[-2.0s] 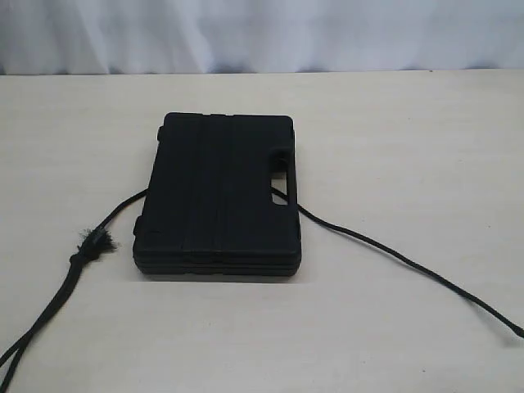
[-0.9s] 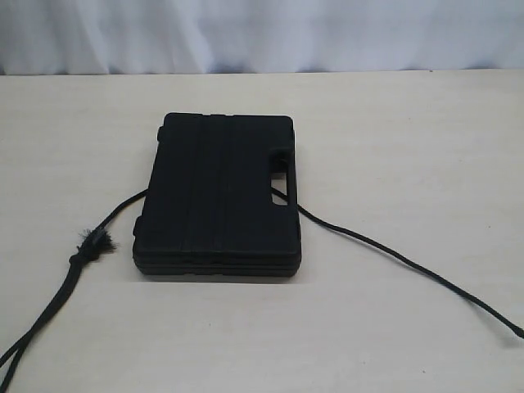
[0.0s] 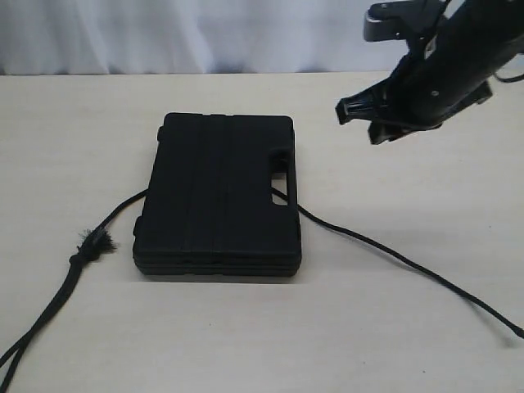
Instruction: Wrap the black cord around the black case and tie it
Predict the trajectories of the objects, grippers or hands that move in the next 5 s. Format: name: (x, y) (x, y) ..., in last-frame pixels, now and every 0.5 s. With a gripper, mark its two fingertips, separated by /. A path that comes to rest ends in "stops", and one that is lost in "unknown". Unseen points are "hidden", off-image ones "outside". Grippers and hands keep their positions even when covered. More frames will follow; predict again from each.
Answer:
black plastic case: (219, 195) (219, 195) (219, 195) (228, 192) (263, 180) (292, 169) stops
black knotted cord: (196, 195) (196, 195) (196, 195) (198, 196) (206, 196) (213, 194) stops
left gripper: outside (14, 172)/(14, 177) (40, 179)/(40, 185) (51, 181)/(51, 188) (72, 173)/(72, 180) (129, 172)/(129, 179) (185, 191)/(185, 197) (182, 174)/(181, 181) (146, 139)/(142, 147) (134, 122)/(130, 129) (224, 179)/(221, 186)
right gripper: (373, 139)/(383, 138) (293, 160)/(318, 158) (283, 175)/(308, 174) (285, 174)/(305, 172) (294, 144)/(313, 140) (291, 134)/(313, 127) (280, 141)/(305, 133) stops

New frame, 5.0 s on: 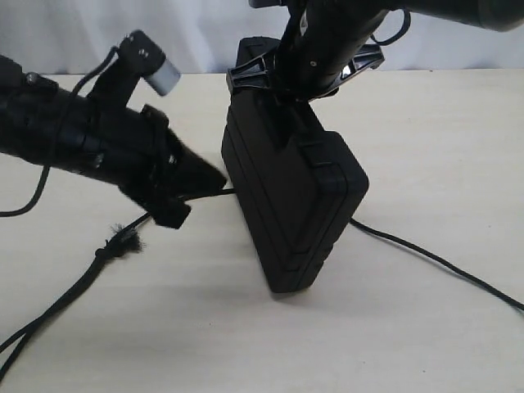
black plastic case: (289, 171) (293, 170) (297, 169) (297, 168) (292, 169) (288, 170) (282, 170) (277, 170) stops
black knotted cord: (213, 194) (218, 194) (223, 194) stops
left gripper: (224, 179)/(221, 186) (224, 188)/(220, 195) (223, 197)/(220, 204) (226, 196)/(223, 203) (233, 181)/(232, 188) (241, 166)/(241, 173) (243, 165)/(243, 171) (244, 167)/(244, 174) (244, 167)/(244, 174) (246, 174)/(246, 180) (246, 174)/(246, 181)
right gripper: (281, 144)/(306, 135) (280, 145)/(304, 136) (279, 145)/(302, 137) (276, 145)/(299, 137) (269, 144)/(292, 136) (262, 143)/(285, 135) (283, 163)/(320, 134) (311, 188)/(365, 134) (309, 224)/(355, 160) (309, 303)/(332, 245) (364, 276)/(379, 242)

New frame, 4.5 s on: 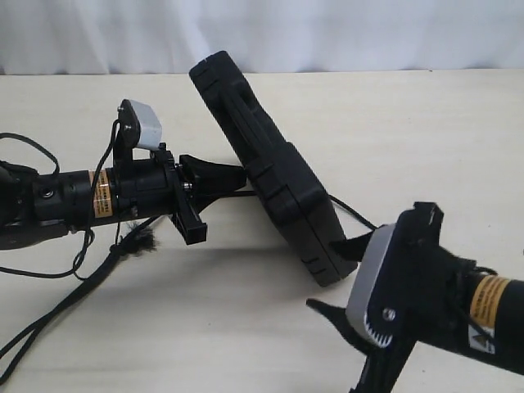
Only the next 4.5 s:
black plastic case: (275, 171) (275, 171) (275, 171) (275, 171) (275, 171) (278, 168) (283, 164) (287, 159) (295, 155) (304, 151)
left gripper: (246, 174)/(246, 180) (246, 174)/(246, 181) (246, 174)/(246, 181) (246, 174)/(246, 181) (246, 174)/(246, 181) (234, 171)/(233, 178) (215, 166)/(213, 172) (195, 160)/(192, 166) (166, 200)/(162, 206) (135, 251)/(130, 257)
right gripper: (309, 303)/(332, 245) (364, 276)/(379, 242) (420, 250)/(427, 240) (401, 260)/(411, 249) (344, 274)/(390, 233) (304, 268)/(371, 215) (292, 246)/(354, 206) (279, 224)/(337, 198) (282, 215)/(340, 193) (288, 210)/(347, 188)

